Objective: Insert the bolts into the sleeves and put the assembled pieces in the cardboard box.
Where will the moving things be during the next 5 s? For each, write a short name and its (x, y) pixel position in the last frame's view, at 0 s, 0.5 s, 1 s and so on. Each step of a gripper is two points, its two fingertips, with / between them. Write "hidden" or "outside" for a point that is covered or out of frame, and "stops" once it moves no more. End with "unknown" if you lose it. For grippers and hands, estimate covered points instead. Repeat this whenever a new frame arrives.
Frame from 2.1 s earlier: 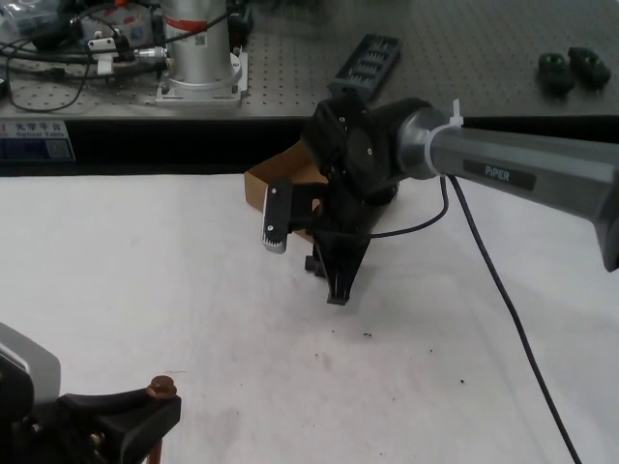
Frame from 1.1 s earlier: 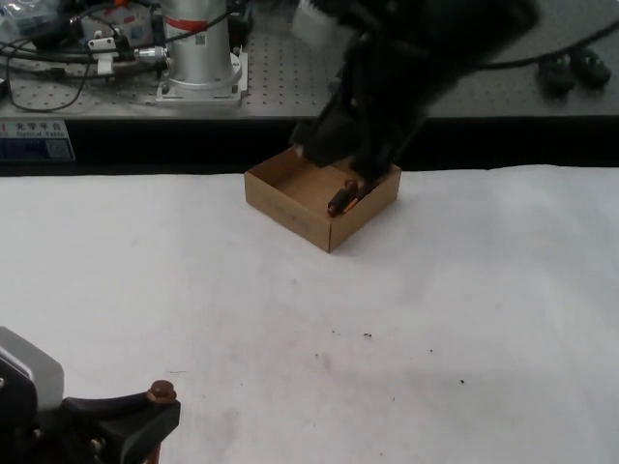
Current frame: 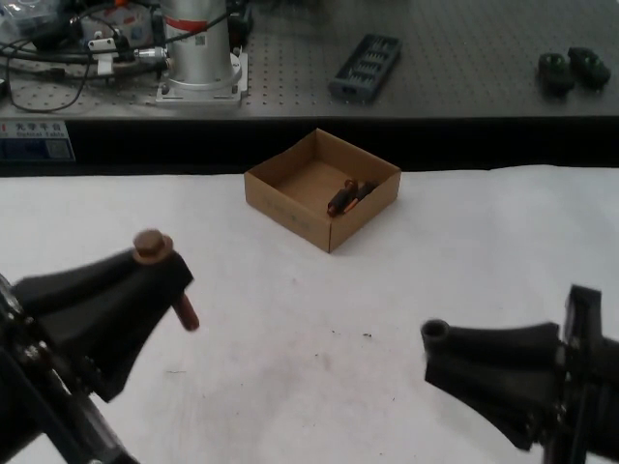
copper hex bolt: (169, 279) (273, 305) (354, 329) (397, 350) (419, 374) (425, 380) (422, 372) (418, 364) (416, 370) (414, 361) (396, 326)
black cylindrical sleeve: (436, 342) (422, 385) (416, 406) (414, 410) (415, 413) (415, 416) (415, 419) (414, 423) (413, 430) (414, 422) (409, 391)
left gripper: (164, 254)/(186, 273) (268, 277)/(287, 299) (353, 300)/(368, 324) (400, 320)/(412, 346) (424, 343)/(435, 372) (430, 349)/(441, 379) (427, 342)/(438, 372) (423, 335)/(435, 364) (422, 341)/(432, 369) (418, 332)/(429, 359) (397, 297)/(409, 322)
right gripper: (430, 369)/(435, 337) (417, 413)/(423, 378) (410, 435)/(417, 398) (409, 440)/(417, 403) (410, 443)/(417, 405) (410, 446)/(418, 408) (410, 449)/(417, 412) (410, 453)/(417, 415) (410, 459)/(416, 423) (410, 450)/(417, 415) (404, 416)/(410, 384)

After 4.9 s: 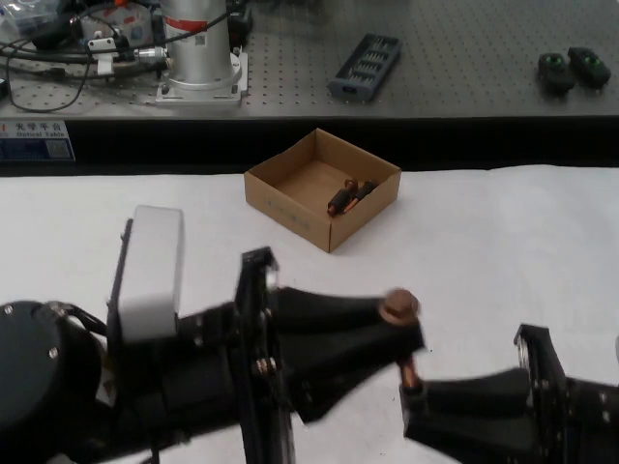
copper hex bolt: (404, 338) (361, 277) (329, 242) (333, 244) (334, 237) (347, 252) (357, 262) (363, 268) (365, 270) (366, 281) (366, 282)
black cylindrical sleeve: (415, 402) (387, 348) (361, 302) (357, 299) (355, 305) (356, 305) (357, 305) (362, 310) (363, 309) (365, 302) (365, 302)
left gripper: (405, 308)/(418, 334) (364, 250)/(375, 272) (333, 216)/(342, 235) (335, 220)/(345, 238) (336, 212)/(347, 231) (350, 230)/(360, 248) (361, 242)/(369, 260) (367, 247)/(375, 266) (369, 248)/(378, 267) (371, 261)/(379, 278) (371, 262)/(380, 279)
right gripper: (409, 427)/(416, 394) (382, 373)/(388, 344) (357, 325)/(362, 300) (354, 322)/(359, 297) (352, 329)/(357, 303) (353, 328)/(358, 303) (354, 328)/(359, 303) (357, 334)/(364, 308) (358, 332)/(365, 307) (360, 324)/(366, 299) (361, 324)/(366, 299)

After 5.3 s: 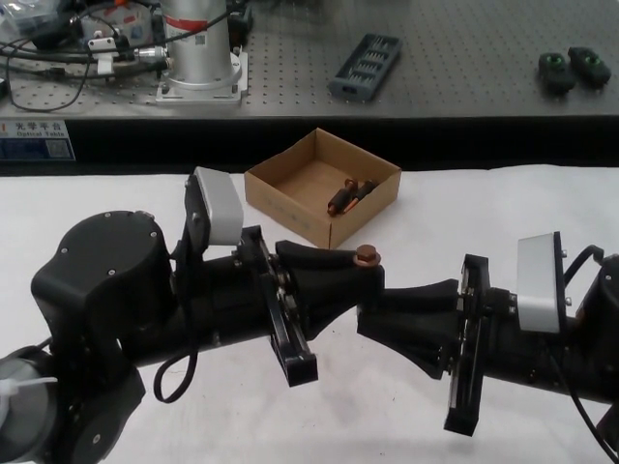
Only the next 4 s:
copper hex bolt: (366, 282) (363, 317) (404, 277) (445, 237) (451, 191) (407, 138) (364, 103) (344, 159) (340, 185)
black cylindrical sleeve: (366, 303) (364, 316) (404, 276) (445, 235) (451, 189) (406, 135) (363, 100) (344, 156) (340, 182)
left gripper: (371, 262)/(380, 279) (355, 254)/(392, 322) (316, 263)/(342, 310) (277, 272)/(292, 299) (249, 290)/(258, 304) (238, 321)/(246, 333) (228, 344)/(236, 356) (225, 341)/(233, 352) (224, 340)/(232, 351)
right gripper: (362, 325)/(367, 300) (360, 331)/(366, 304) (397, 289)/(404, 263) (433, 247)/(442, 222) (438, 198)/(447, 175) (395, 138)/(402, 119) (354, 99)/(360, 82) (337, 158)/(339, 143) (334, 187)/(334, 172)

